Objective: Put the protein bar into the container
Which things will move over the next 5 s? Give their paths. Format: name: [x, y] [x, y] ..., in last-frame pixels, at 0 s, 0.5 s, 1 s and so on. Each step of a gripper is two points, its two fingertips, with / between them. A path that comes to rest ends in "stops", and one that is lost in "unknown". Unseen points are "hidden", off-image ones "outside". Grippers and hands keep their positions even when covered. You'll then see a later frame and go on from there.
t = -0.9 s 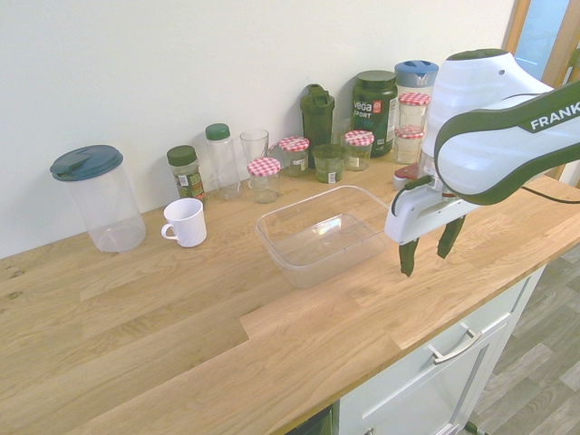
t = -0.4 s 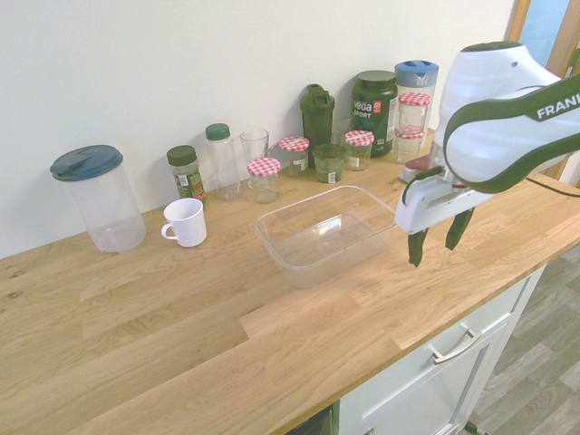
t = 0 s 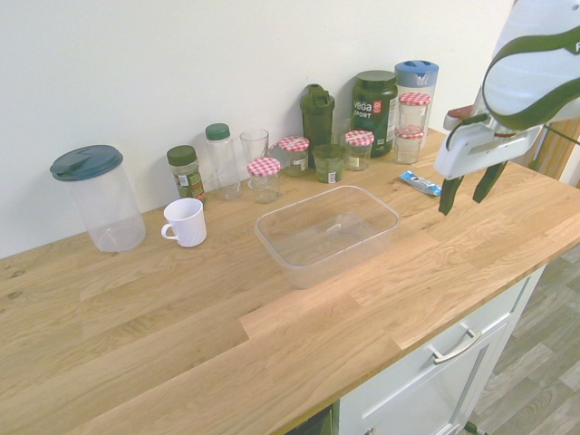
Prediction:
blue and white protein bar: [422, 183] [422, 183] [422, 183] [422, 183] [422, 183] [422, 183] [422, 183] [423, 184] [423, 176] [416, 156] [383, 181]
robot gripper: [444, 215]/[477, 203] [441, 175]/[470, 163] [447, 179]/[472, 165] [436, 184]/[460, 170] [425, 188]/[449, 176] [423, 190]/[447, 179] [425, 191]/[443, 181] [425, 193]/[436, 187] [425, 185]/[434, 180] [418, 168]/[428, 162] [388, 196]/[399, 187]

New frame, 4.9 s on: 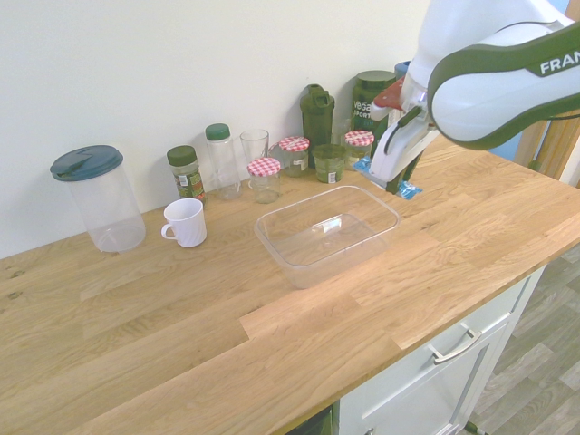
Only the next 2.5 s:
blue and white protein bar: [387, 179] [360, 198] [333, 218] [314, 235] [309, 240] [307, 248]
robot gripper: [391, 193]/[403, 185] [363, 213]/[374, 204] [334, 232]/[345, 223] [315, 249]/[325, 239] [310, 253]/[320, 244] [304, 254]/[318, 242]

